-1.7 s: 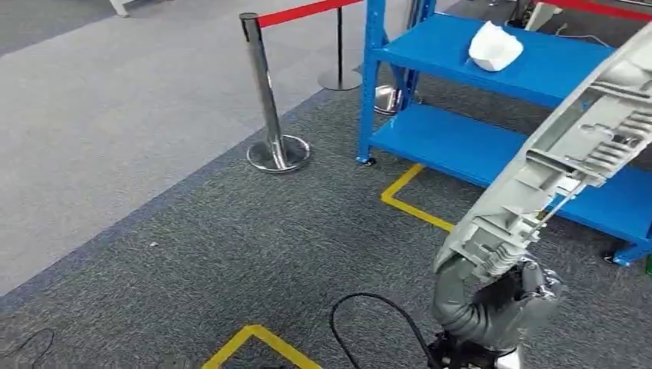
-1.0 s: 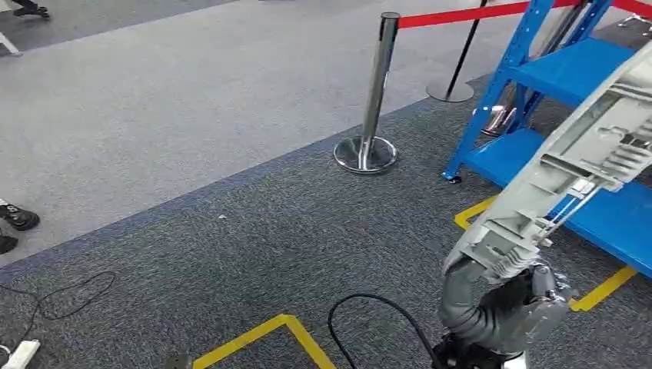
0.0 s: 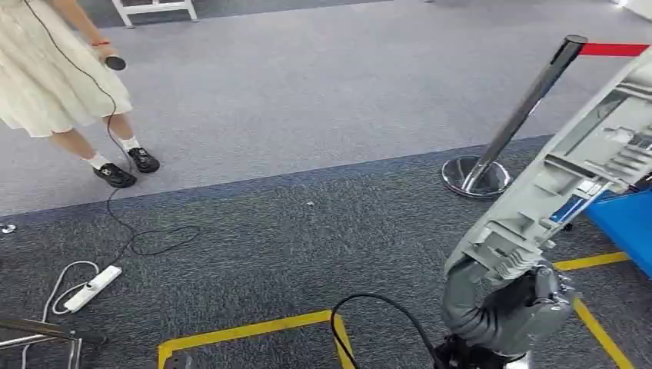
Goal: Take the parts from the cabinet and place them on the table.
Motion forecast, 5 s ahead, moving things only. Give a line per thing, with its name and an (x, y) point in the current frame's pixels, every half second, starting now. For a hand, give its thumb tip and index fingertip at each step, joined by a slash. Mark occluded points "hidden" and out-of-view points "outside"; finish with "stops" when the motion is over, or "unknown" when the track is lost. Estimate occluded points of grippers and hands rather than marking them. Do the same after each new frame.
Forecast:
gray plastic hubcap: (587, 161) (594, 171) (601, 181) (607, 189) (614, 196) (616, 199) (616, 198) (617, 198) (621, 202) (632, 209) (636, 208)
right robot hand: (474, 258)/(542, 267) (481, 263)/(551, 273) (489, 267)/(560, 278) (495, 270)/(567, 282) (502, 272)/(575, 284) (503, 272)/(577, 284) (501, 271)/(575, 283) (501, 270)/(576, 282) (504, 272)/(581, 284) (520, 270)/(600, 287) (530, 268)/(608, 284)
human hand on the right: (106, 59)/(118, 64) (189, 50)/(199, 56) (271, 41)/(280, 49) (357, 37)/(365, 44) (441, 43)/(449, 50) (524, 57)/(532, 65) outside outside outside outside outside

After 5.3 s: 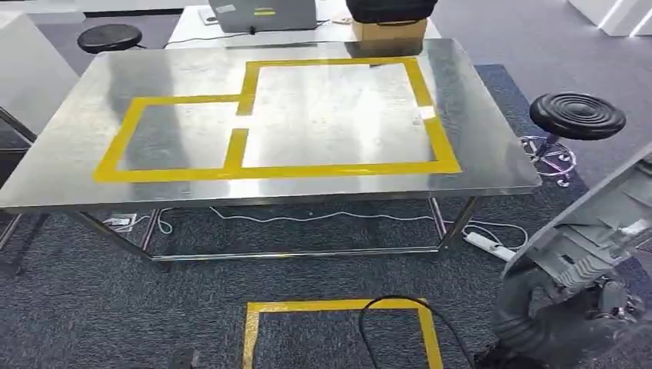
gray plastic hubcap: (634, 204) (609, 183) (596, 174) (592, 172) (591, 173) (592, 175) (595, 177) (595, 181) (600, 186) (593, 179) (562, 166)
right robot hand: (530, 266)/(604, 280) (497, 263)/(566, 275) (481, 262)/(546, 271) (476, 261)/(539, 268) (477, 263)/(541, 269) (479, 264)/(544, 271) (481, 265)/(549, 271) (481, 266)/(553, 273) (486, 267)/(561, 276) (481, 262)/(551, 270) (472, 243)/(522, 245)

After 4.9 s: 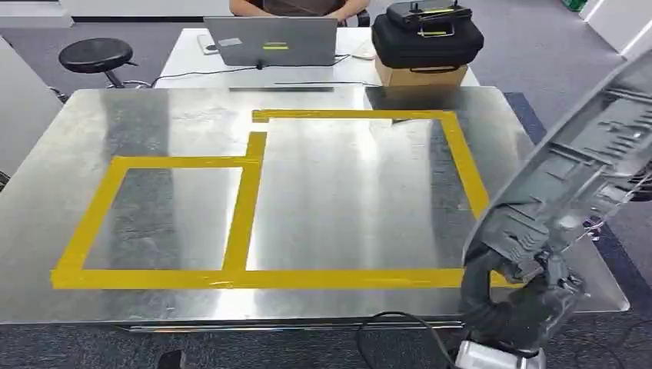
gray plastic hubcap: (585, 167) (472, 162) (436, 170) (386, 167) (335, 181) (339, 186) (339, 190) (325, 191) (348, 194) (328, 197) (347, 198)
right robot hand: (483, 250)/(540, 255) (430, 214)/(449, 205) (405, 212)/(406, 201) (352, 207)/(356, 195) (309, 220)/(313, 211) (305, 219)/(312, 205) (301, 217)/(314, 196) (290, 211)/(332, 173) (333, 187)/(388, 141) (440, 253)/(553, 155) (508, 339)/(612, 219)

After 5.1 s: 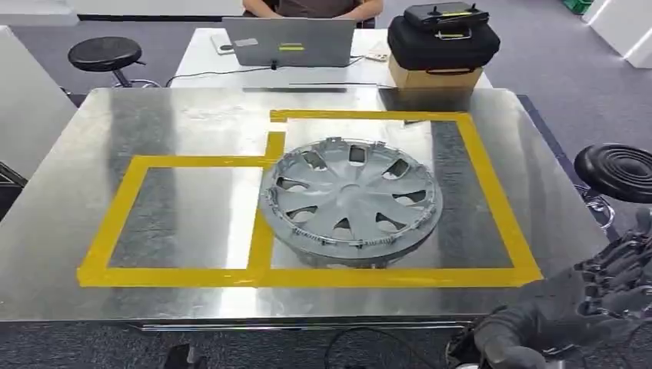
gray plastic hubcap: (350, 198) (330, 199) (350, 195) (337, 176) (336, 155) (328, 134) (337, 117) (328, 100) (327, 91) (330, 83) (334, 78)
right robot hand: (522, 357)/(624, 232) (530, 361)/(618, 236) (530, 361)/(615, 230) (528, 359)/(604, 225) (531, 360)/(599, 217) (532, 360)/(599, 212) (533, 362)/(600, 213) (531, 362)/(597, 211) (523, 364)/(570, 251) (513, 367)/(537, 302) (507, 367)/(517, 332)

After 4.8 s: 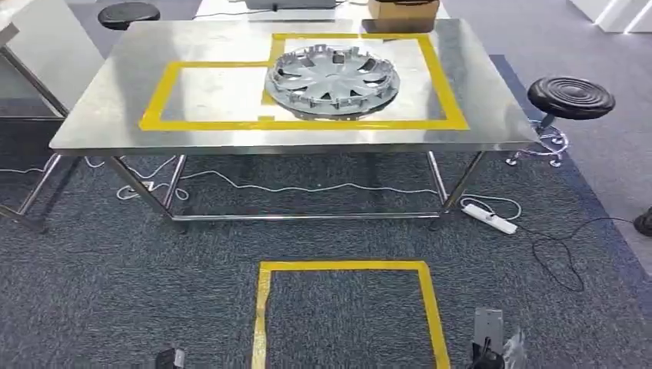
gray plastic hubcap: (332, 78) (336, 78) (340, 78) (335, 77) (325, 75) (301, 76) (240, 79) (175, 88) (104, 105) (33, 121) (0, 163)
human hand on the left: outside outside outside outside outside outside outside (547, 40)/(540, 44) (471, 28)/(465, 33) (396, 16)/(390, 21) (314, 15)/(308, 20)
human hand on the right: outside outside outside outside outside outside outside outside outside (500, 46)/(508, 53) (416, 35)/(424, 42)

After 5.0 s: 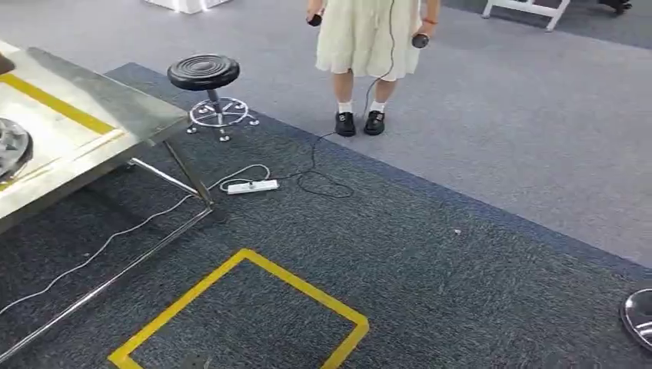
human hand on the left: (314, 15)/(308, 20) (255, 14)/(248, 19) (168, 25)/(161, 31) (95, 36)/(89, 42) (5, 57)/(1, 64) outside outside outside outside outside outside
human hand on the right: (416, 35)/(424, 42) (359, 30)/(367, 37) (276, 32)/(284, 39) (212, 35)/(221, 42) (133, 47)/(144, 53) (53, 57)/(64, 63) outside outside outside outside outside

